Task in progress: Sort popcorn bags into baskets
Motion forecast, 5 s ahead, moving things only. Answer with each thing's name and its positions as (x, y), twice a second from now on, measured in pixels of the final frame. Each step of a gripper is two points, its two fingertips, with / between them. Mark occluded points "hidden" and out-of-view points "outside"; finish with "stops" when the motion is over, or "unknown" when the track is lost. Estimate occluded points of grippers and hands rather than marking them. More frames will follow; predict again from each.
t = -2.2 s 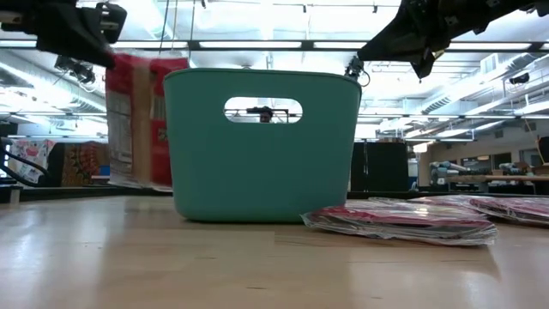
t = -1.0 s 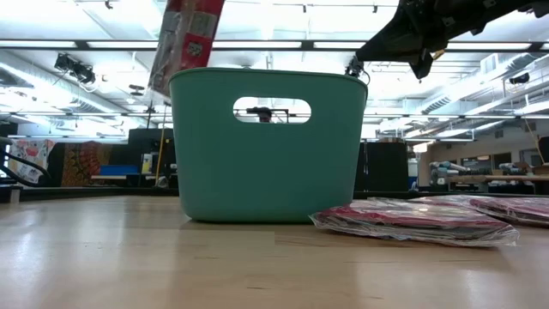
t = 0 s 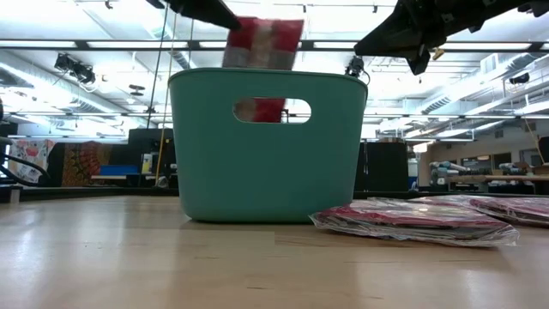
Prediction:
red popcorn bag: (257, 77) (262, 95) (267, 112) (270, 134) (263, 151) hidden hidden hidden hidden hidden hidden
robot's left gripper: (240, 27)/(240, 27) (256, 61)/(256, 61) (244, 88)/(244, 88) (239, 90)/(239, 90) (232, 114)/(231, 114) (235, 108)/(223, 107) (227, 80)/(218, 78) (206, 46)/(202, 44) (187, 66)/(185, 64) (187, 68)/(184, 66) (188, 74)/(188, 72)
robot's right gripper: (355, 50)/(355, 51) (355, 49)/(355, 49) (354, 46)/(354, 47) (354, 46)/(354, 47) (353, 45)/(353, 46) (354, 45)/(354, 46) (353, 68)/(353, 69) (353, 121)/(353, 121) (355, 165)/(355, 165) (408, 174)/(407, 174) (439, 191)/(421, 192)

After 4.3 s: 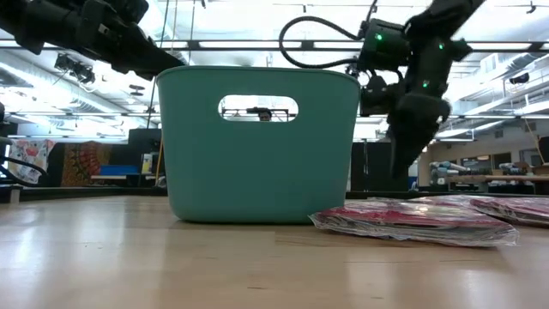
green plastic basket: (258, 143) (258, 143) (258, 143) (258, 143) (258, 143) (258, 143) (259, 143) (264, 143) (273, 141) stops
red popcorn bag: (414, 224) (418, 224) (421, 224) (424, 224) (424, 224) (424, 224) (424, 224) (436, 225) (455, 225) (463, 226) (463, 226)
robot's left gripper: (187, 68)/(185, 65) (189, 72)/(188, 70) (188, 75)/(188, 73) (188, 75)/(188, 74) (188, 75)/(188, 74) (186, 79)/(186, 77) (185, 82)/(184, 81) (184, 84)/(183, 82) stops
robot's right gripper: (394, 179)/(394, 179) (428, 183)/(417, 183) (452, 202)/(434, 203) (440, 205)/(438, 205) (438, 190)/(438, 189) (438, 176)/(433, 176) (453, 172)/(441, 167) (489, 191)/(465, 171) (452, 148)/(444, 129) (495, 164)/(473, 145) (510, 206)/(484, 179)

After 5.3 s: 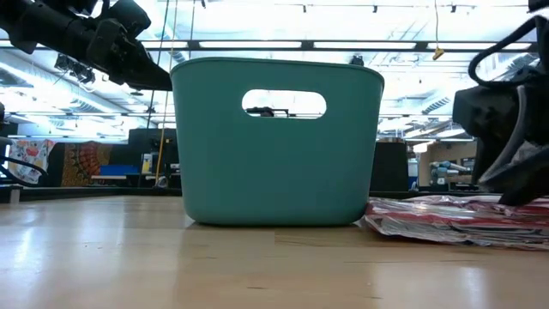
red popcorn bag: (453, 205) (450, 206) (448, 179) (406, 123) (350, 71) (302, 32) (272, 13) (259, 8) (249, 5) (251, 12) (277, 40)
robot's left gripper: (183, 87)/(182, 86) (183, 87)/(182, 86) (183, 87)/(182, 85) (183, 87)/(182, 85) (185, 81)/(184, 79) (208, 59)/(202, 61) (232, 37)/(223, 44) (236, 18)/(227, 27) (233, 6)/(231, 8) (233, 17)/(232, 18) (259, 45)/(258, 46)
robot's right gripper: (503, 211)/(479, 185) (492, 217)/(480, 203) (472, 178)/(471, 177) (425, 105)/(425, 105) (379, 57)/(379, 57) (333, 12)/(333, 12) outside outside outside outside outside

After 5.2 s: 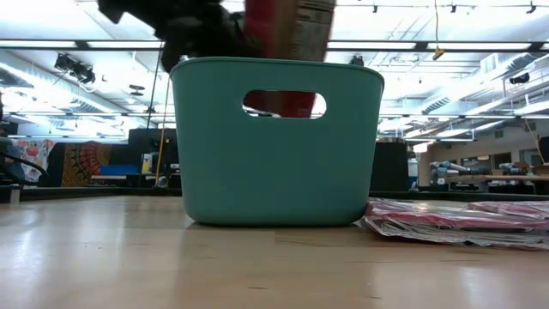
red popcorn bag: (287, 52) (301, 76) (304, 88) hidden hidden hidden hidden hidden hidden hidden hidden
robot's left gripper: (273, 69)/(271, 70) (285, 100)/(285, 100) (285, 98)/(285, 99) (290, 93)/(285, 92) (273, 52)/(266, 45) (255, 31)/(247, 22) (239, 54)/(234, 51) (212, 30)/(208, 25) (209, 25)/(206, 21) (208, 28)/(205, 24) (207, 32)/(203, 27)
robot's right gripper: outside outside outside outside outside (370, 19)/(367, 29) (450, 95)/(436, 105) outside outside (502, 169)/(484, 157) outside

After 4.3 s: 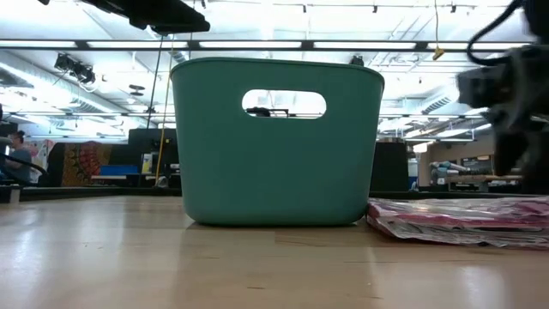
red popcorn bag: hidden hidden hidden hidden hidden (528, 191) (487, 156) (435, 114) (384, 71) (339, 72) (297, 72)
robot's right gripper: (525, 192)/(502, 176) outside/(534, 168) outside outside outside outside outside (514, 102)/(514, 102) (416, 46)/(416, 46) (370, 38)/(369, 38) (321, 36)/(321, 36)

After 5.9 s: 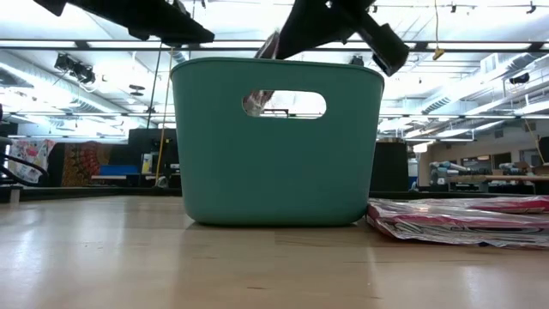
red popcorn bag: (260, 88) hidden (253, 156) stops
red popcorn bag: (516, 209) (516, 209) (516, 209) (516, 209) (516, 209) (516, 209) (516, 209) (511, 209) (499, 208) (490, 207) (489, 208)
robot's right gripper: (275, 60)/(275, 60) (310, 108)/(303, 102) (347, 115)/(332, 103) (409, 134)/(399, 129) (491, 185)/(479, 180) (545, 197)/(527, 190) outside/(530, 199) (536, 218)/(512, 206) (525, 216)/(515, 211) (483, 180)/(482, 179) (463, 147)/(462, 147)

